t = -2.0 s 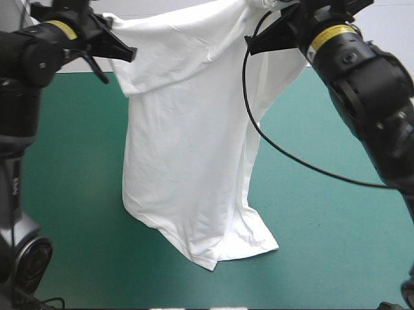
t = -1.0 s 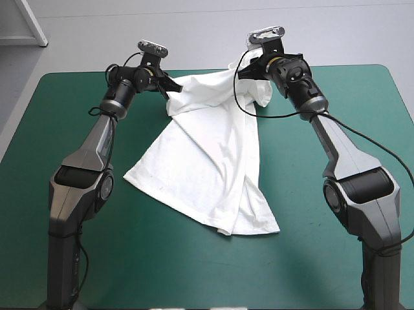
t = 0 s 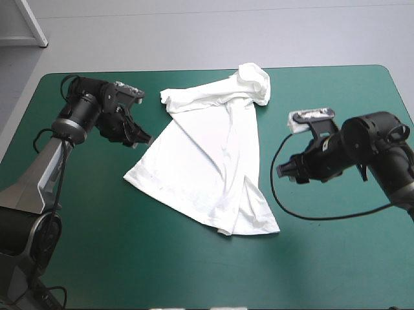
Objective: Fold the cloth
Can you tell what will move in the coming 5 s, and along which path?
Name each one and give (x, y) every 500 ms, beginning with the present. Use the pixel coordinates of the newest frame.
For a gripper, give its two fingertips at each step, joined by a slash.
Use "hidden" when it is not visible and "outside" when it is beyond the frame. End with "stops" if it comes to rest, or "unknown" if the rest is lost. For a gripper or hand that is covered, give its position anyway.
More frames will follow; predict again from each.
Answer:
white T-shirt: (208, 153) (208, 153) (208, 153) (208, 153) (208, 150) (204, 111) (210, 84) (210, 117) (204, 133) (203, 58) (218, 62)
left gripper: (116, 138)/(137, 145) (123, 169)/(140, 176) (131, 175)/(136, 177) (131, 178)/(135, 179) (127, 171)/(129, 172) (92, 83)/(95, 83) (15, 18)/(17, 18) outside (81, 1)/(84, 1) outside (105, 23)/(108, 24)
right gripper: (322, 176)/(298, 181) (313, 222)/(291, 226) (288, 225)/(272, 230) (276, 225)/(267, 228) (273, 213)/(270, 213) (304, 119)/(301, 120) outside outside outside outside (314, 21)/(312, 21)

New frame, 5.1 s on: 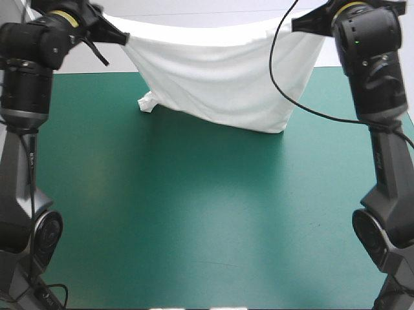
white T-shirt: (223, 74) (214, 105) (208, 145) (208, 170) (209, 180) (210, 190) (210, 194) (210, 194) (210, 194) (210, 194) (207, 150)
left gripper: (105, 23)/(108, 24) (114, 103)/(116, 104) (104, 177)/(107, 178) (93, 205)/(100, 206) (89, 203)/(102, 205) (85, 201)/(105, 204) (81, 238)/(103, 243) (89, 256)/(102, 259) (98, 258)/(101, 259) (98, 258)/(100, 259) (88, 171)/(91, 171)
right gripper: (314, 21)/(312, 21) (299, 102)/(297, 102) (306, 193)/(303, 194) (318, 232)/(311, 233) (326, 230)/(310, 232) (333, 229)/(310, 231) (335, 251)/(311, 253) (332, 272)/(310, 274) (328, 288)/(307, 291) (315, 288)/(312, 288) (313, 197)/(310, 198)

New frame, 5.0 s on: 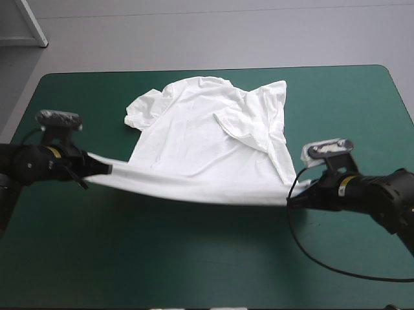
white T-shirt: (207, 147) (211, 134) (215, 121) (209, 85) (196, 33) (193, 43) (197, 91) (200, 139) (205, 174) (206, 184) (206, 185)
left gripper: (87, 165)/(90, 166) outside outside outside outside outside outside (86, 225)/(89, 225) (83, 255)/(86, 256) (74, 266)/(93, 268) (79, 210)/(103, 212)
right gripper: (312, 192)/(310, 192) outside outside outside outside outside outside (308, 222)/(305, 222) (317, 258)/(315, 258) (328, 267)/(310, 270) (326, 257)/(302, 261)

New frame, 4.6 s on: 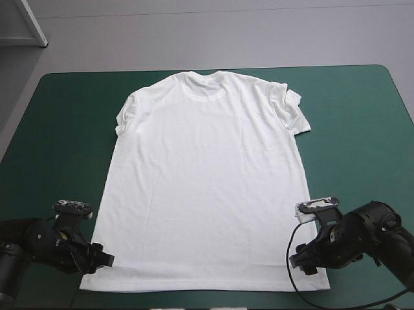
white T-shirt: (206, 185) (206, 185) (206, 185) (206, 185) (206, 185) (206, 185) (205, 183) (205, 152) (203, 116) (201, 86) (195, 48)
left gripper: (72, 265)/(94, 269) (81, 198)/(105, 199) (101, 157)/(121, 159) (115, 151)/(126, 152) (121, 152)/(124, 153) (121, 152)/(124, 153) (120, 149)/(122, 149) (108, 105)/(111, 106) (94, 59)/(97, 59) (81, 22)/(84, 23) (72, 11)/(74, 12)
right gripper: (330, 266)/(308, 270) (325, 255)/(301, 259) (324, 251)/(299, 255) (321, 210)/(297, 213) (313, 160)/(293, 163) (299, 147)/(284, 148) (288, 143)/(282, 144) (294, 99)/(291, 99) (303, 52)/(300, 53) (309, 16)/(307, 16) (312, 9)/(309, 10)

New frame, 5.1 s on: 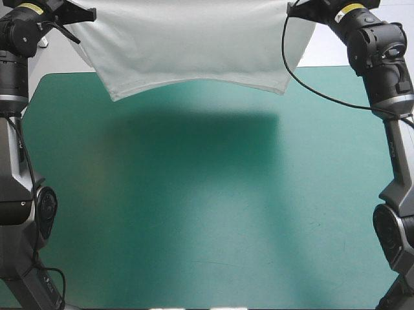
white T-shirt: (194, 40) (204, 111) (204, 135) (202, 173) (201, 188) stops
left gripper: (70, 10)/(72, 11) (105, 90)/(108, 91) (96, 144)/(99, 145) (89, 213)/(96, 215) (75, 212)/(88, 208) (71, 189)/(86, 178) (86, 180)/(97, 170) (93, 170)/(95, 169) (90, 162)/(92, 161) (116, 163)/(118, 163) (135, 175)/(146, 173)
right gripper: (312, 9)/(309, 10) (300, 115)/(297, 115) (309, 162)/(306, 163) (314, 204)/(307, 206) (319, 207)/(303, 209) (321, 200)/(301, 203) (322, 203)/(303, 206) (324, 205)/(305, 209) (323, 203)/(303, 206) (322, 199)/(302, 202) (322, 192)/(301, 193)

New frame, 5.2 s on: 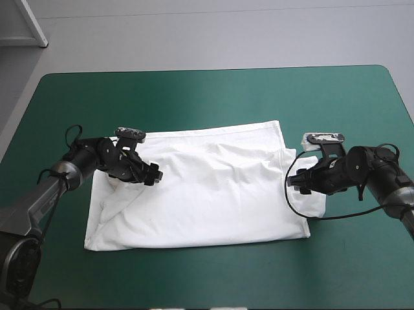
left gripper: (134, 180)/(153, 176) (114, 143)/(137, 138) (110, 142)/(135, 138) (108, 143)/(133, 138) (108, 144)/(132, 140) (107, 145)/(131, 140) (107, 146)/(130, 143) (97, 163)/(120, 162) (81, 220)/(106, 215) (88, 248)/(111, 241) (109, 237)/(113, 236)
right gripper: (322, 188)/(301, 188) (341, 175)/(324, 168) (332, 178)/(318, 171) (327, 178)/(317, 172) (327, 173)/(323, 171) (291, 165)/(288, 164) (261, 192)/(257, 191) (285, 188)/(265, 194) (306, 215)/(286, 221) (315, 243)/(296, 251) (312, 232)/(297, 236)

